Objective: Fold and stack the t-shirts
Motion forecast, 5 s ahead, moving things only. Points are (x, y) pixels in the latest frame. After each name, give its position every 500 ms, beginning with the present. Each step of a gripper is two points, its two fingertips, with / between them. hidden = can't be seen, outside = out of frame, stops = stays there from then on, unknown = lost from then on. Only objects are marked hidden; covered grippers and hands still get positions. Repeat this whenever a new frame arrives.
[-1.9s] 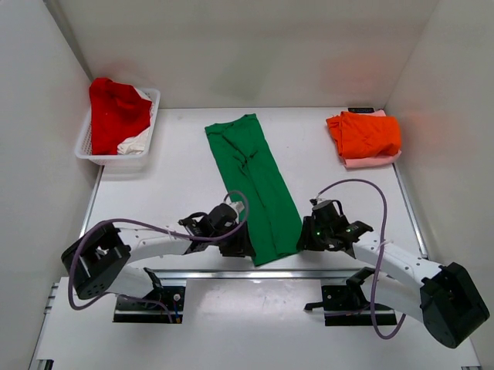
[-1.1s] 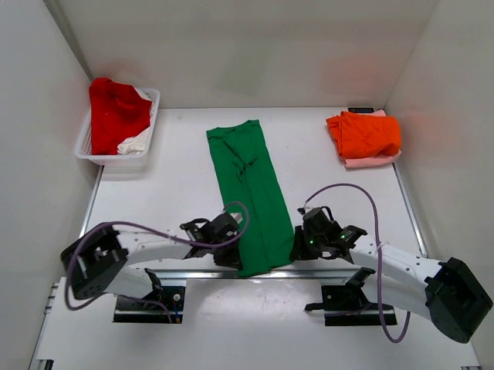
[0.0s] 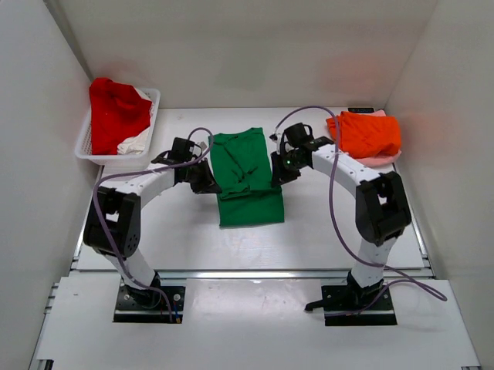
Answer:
green t-shirt: (245, 178) (244, 177) (244, 177) (244, 177) (243, 173) (239, 180) (237, 191) (238, 173) (231, 173) stops
robot's left gripper: (220, 191)/(220, 191) (212, 182)/(218, 179) (210, 178)/(217, 172) (209, 221)/(220, 216) (220, 209)/(220, 209) (214, 212)/(214, 212) (206, 217)/(206, 217) (203, 161)/(203, 161) (196, 170)/(196, 170) (196, 177)/(197, 177) (190, 162)/(197, 156)
robot's right gripper: (273, 185)/(274, 185) (265, 169)/(270, 168) (289, 162)/(304, 164) (277, 214)/(290, 216) (276, 208)/(276, 208) (273, 204)/(273, 204) (271, 204)/(271, 204) (260, 142)/(260, 142) (247, 152)/(248, 152) (229, 143)/(238, 140) (235, 137)/(248, 129)

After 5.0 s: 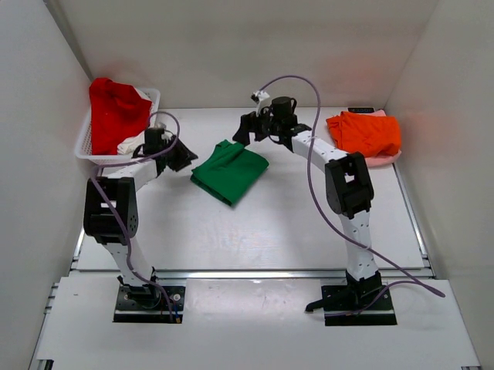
green t-shirt: (230, 173) (232, 187) (234, 201) (236, 208) (236, 210) (235, 209) (234, 205) (235, 199) stops
robot's left gripper: (190, 162)/(197, 156) (200, 164)/(208, 159) (212, 187)/(220, 183) (227, 220)/(235, 216) (226, 227)/(234, 224) (226, 227)/(233, 224) (214, 219)/(222, 216) (207, 184)/(216, 181) (197, 187)/(206, 183) (198, 182)/(206, 177) (200, 175)/(208, 171)
robot's right gripper: (235, 137)/(248, 129) (254, 161)/(266, 156) (256, 206)/(256, 206) (263, 206)/(269, 203) (259, 190)/(265, 188) (248, 172)/(248, 172) (244, 176)/(251, 172) (257, 178)/(269, 172) (259, 171)/(267, 167) (257, 170)/(258, 169) (256, 169)/(256, 169)

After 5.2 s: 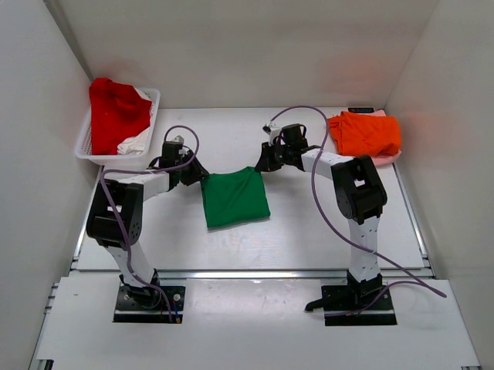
green t-shirt: (235, 198) (234, 199) (230, 199) (228, 199) (228, 199) (228, 199) (254, 182) (281, 166) (335, 125) (356, 136) (363, 135)
robot's left gripper: (201, 177)/(209, 173) (204, 176)/(204, 176) (194, 189)/(194, 189) (187, 184)/(194, 178) (198, 176)/(206, 171) (203, 200)/(209, 196) (205, 200)/(211, 197) (188, 174)/(194, 169) (190, 186)/(196, 182) (195, 194)/(201, 190) (196, 194)/(202, 191)
robot's right gripper: (256, 168)/(256, 168) (253, 169)/(253, 169) (250, 164)/(250, 164) (249, 169)/(259, 165) (253, 171)/(270, 167) (238, 187)/(257, 183) (234, 197)/(236, 196) (276, 167)/(277, 167) (343, 114)/(345, 114) (364, 126)/(366, 126) (377, 123)/(378, 123)

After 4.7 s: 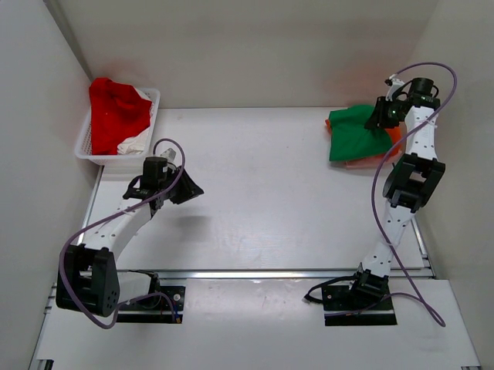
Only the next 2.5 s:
green t-shirt: (358, 135) (366, 134) (370, 134) stops
robot's left gripper: (196, 194)/(202, 191) (196, 194)/(202, 191) (196, 194)/(203, 191) (183, 187)/(206, 181) (171, 220)/(196, 221) (171, 220)/(196, 222)
robot's right gripper: (367, 125)/(369, 125) (379, 122)/(381, 122) (369, 130)/(394, 125) (370, 79)/(405, 80) (320, 217)/(346, 213) (332, 225)/(359, 224)

